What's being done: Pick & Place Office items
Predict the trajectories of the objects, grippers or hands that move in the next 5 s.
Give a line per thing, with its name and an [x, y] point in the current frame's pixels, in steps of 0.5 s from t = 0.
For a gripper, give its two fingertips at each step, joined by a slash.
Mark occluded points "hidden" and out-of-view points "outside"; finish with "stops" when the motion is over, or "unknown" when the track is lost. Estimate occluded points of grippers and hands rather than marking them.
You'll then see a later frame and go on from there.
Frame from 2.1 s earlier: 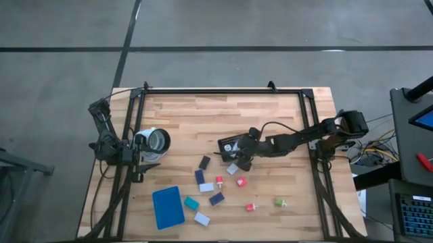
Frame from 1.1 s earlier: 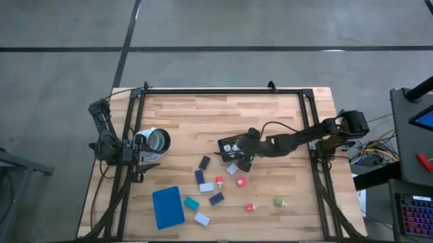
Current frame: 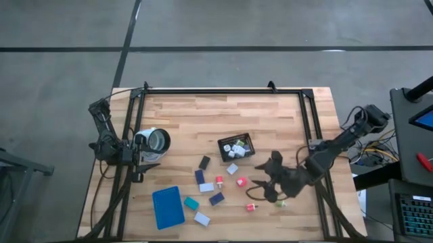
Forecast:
green charger: [280, 202] hidden hidden hidden hidden hidden hidden hidden hidden [259, 160] [249, 151]
robot's right gripper: [252, 180]/[255, 168] [270, 200]/[274, 189] [274, 212]/[278, 201] [277, 209]/[281, 198] [277, 207]/[282, 197] [276, 209]/[279, 199] [277, 206]/[279, 201] [276, 206]/[279, 201] [267, 187]/[270, 181] [259, 161]/[262, 156] [245, 151]/[248, 145]

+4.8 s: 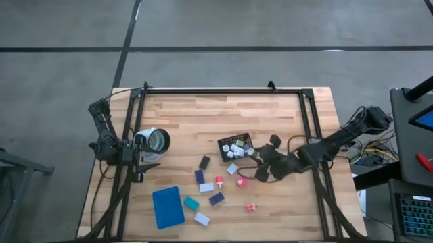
green charger: [251, 152] [247, 148] [243, 145] stops
robot's right gripper: [250, 156]/[253, 150] [243, 147]/[245, 142] [242, 148]/[244, 142] [242, 147]/[245, 141] [241, 148]/[244, 141] [240, 154]/[242, 145] [249, 182]/[248, 171] [256, 197]/[254, 187] [254, 203]/[253, 193] [253, 202]/[255, 193] [254, 212]/[255, 201]

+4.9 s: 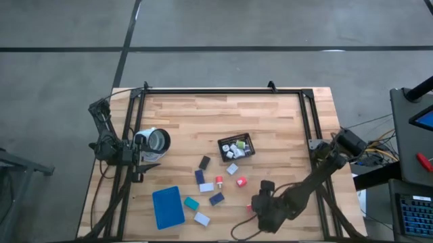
red charger: [251, 207] [251, 207] hidden hidden hidden hidden hidden hidden hidden hidden [230, 144]
robot's right gripper: [254, 211]/[254, 200] [253, 213]/[253, 202] [250, 212]/[249, 201] [250, 214]/[250, 203] [250, 214]/[249, 203] [250, 211]/[249, 205] [247, 207]/[247, 200] [242, 184]/[242, 177] [233, 158]/[234, 151] [231, 148]/[231, 142] [231, 147]/[231, 142]

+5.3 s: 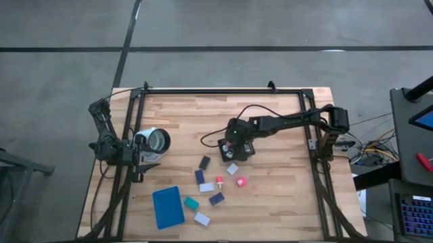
robot's right gripper: [231, 148]/[231, 142] [231, 148]/[231, 143] [231, 150]/[231, 142] [230, 149]/[231, 141] [232, 151]/[232, 143] [237, 177]/[235, 167] [245, 183]/[241, 174] [242, 186]/[238, 177] [242, 186]/[239, 178] stops

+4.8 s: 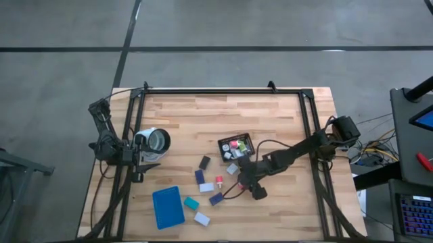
red charger: [243, 184] [243, 184] [243, 184] [242, 176] [243, 156] [243, 145] [243, 143] [243, 141] stops
robot's right gripper: [242, 189]/[238, 181] [242, 189]/[238, 181] [241, 188]/[239, 182] [239, 184]/[237, 177] [241, 162]/[240, 154] [241, 145]/[242, 138] [241, 146]/[242, 140] [241, 146]/[242, 140] [240, 146]/[241, 139] [239, 144]/[241, 137] [238, 150]/[237, 141]

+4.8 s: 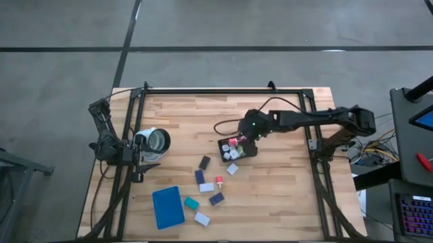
robot's right gripper: [237, 144]/[238, 136] [240, 161]/[236, 152] [235, 168]/[229, 161] [231, 174]/[225, 168] [234, 175]/[229, 169] [233, 175]/[228, 169] stops

